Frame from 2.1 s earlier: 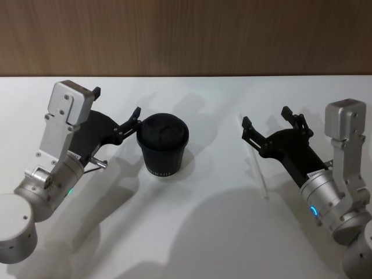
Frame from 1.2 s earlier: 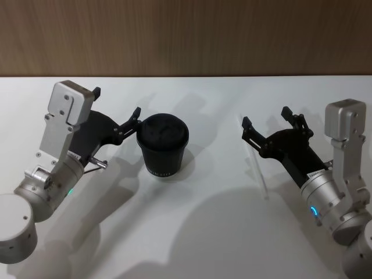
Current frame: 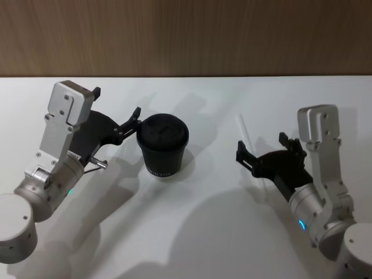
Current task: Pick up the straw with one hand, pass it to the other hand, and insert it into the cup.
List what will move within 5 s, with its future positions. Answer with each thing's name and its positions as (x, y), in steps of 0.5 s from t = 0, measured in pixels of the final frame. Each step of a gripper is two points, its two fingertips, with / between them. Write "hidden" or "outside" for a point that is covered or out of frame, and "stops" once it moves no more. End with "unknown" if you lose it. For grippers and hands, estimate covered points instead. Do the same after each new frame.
white straw: (253, 156) (253, 156) (253, 156) (253, 156) (253, 156) (253, 156) (252, 155) (251, 156) (253, 138) (257, 98) (253, 61)
robot's right gripper: (242, 141)/(282, 132) (243, 161)/(282, 150) (245, 166)/(284, 156) (244, 164)/(282, 155) (244, 164)/(280, 156) (251, 165)/(271, 161) (258, 167)/(262, 166) (257, 168)/(258, 168) (260, 150)/(261, 149) (267, 113)/(269, 113) (267, 80)/(268, 80)

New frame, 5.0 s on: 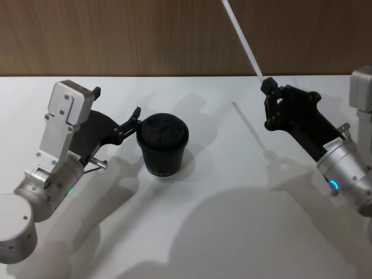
white straw: (253, 61) (233, 50) (210, 49) (200, 49) (197, 49) stops
robot's left gripper: (99, 89)/(137, 109) (99, 89)/(137, 109) (99, 89)/(137, 109) (102, 82)/(141, 103) (115, 65)/(154, 89) (132, 45)/(167, 70) (148, 23)/(176, 42) (157, 5)/(174, 8) outside (160, 7)/(170, 1) (171, 23)/(182, 17)
robot's right gripper: (267, 80)/(268, 80) (247, 66)/(248, 65) (223, 64)/(224, 63) (214, 63)/(215, 62) (212, 62)/(213, 62) stops

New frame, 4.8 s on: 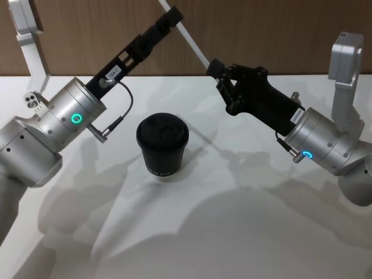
white straw: (196, 48) (196, 48) (196, 48) (196, 48) (196, 48) (194, 48) (191, 48) (177, 46) (160, 43) (142, 42) (132, 50)
robot's left gripper: (168, 17)/(179, 11) (174, 28)/(184, 21) (179, 25)/(188, 19) (182, 22)/(192, 15) (186, 19)/(196, 13) (188, 16)/(192, 13) (184, 15)/(185, 14) (177, 10)/(178, 10) (162, 1)/(162, 1) (137, 4)/(138, 4) (131, 15)/(132, 16)
robot's right gripper: (211, 62)/(212, 61) (211, 62)/(212, 61) (211, 62)/(212, 61) (211, 62)/(212, 61) (211, 62)/(212, 61) (211, 62)/(212, 61) (211, 62)/(212, 61) (203, 66)/(215, 54) (196, 72)/(221, 48) stops

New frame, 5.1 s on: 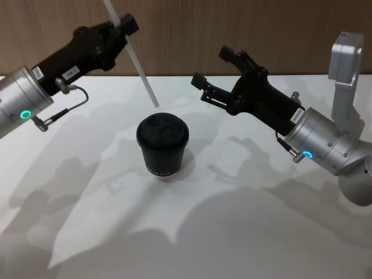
white straw: (131, 51) (134, 59) (131, 60) (131, 62) (134, 64) (138, 70) (143, 80) (149, 95) (155, 109) stops
robot's left gripper: (132, 18)/(134, 19) (140, 33)/(141, 34) (138, 38)/(139, 39) (139, 40)/(140, 41) (141, 42)/(142, 43) (145, 48)/(146, 49) (150, 57)/(154, 60) (148, 60)/(162, 72) (134, 65)/(157, 83) (124, 73)/(146, 91) (120, 77)/(141, 96)
robot's right gripper: (195, 74)/(223, 47) (195, 74)/(223, 47) (195, 74)/(223, 47) (195, 74)/(223, 47) (195, 74)/(223, 47) (195, 74)/(223, 47) (195, 74)/(223, 47) (195, 75)/(223, 48) (193, 91)/(221, 64) (190, 114)/(219, 88) (189, 122)/(219, 95)

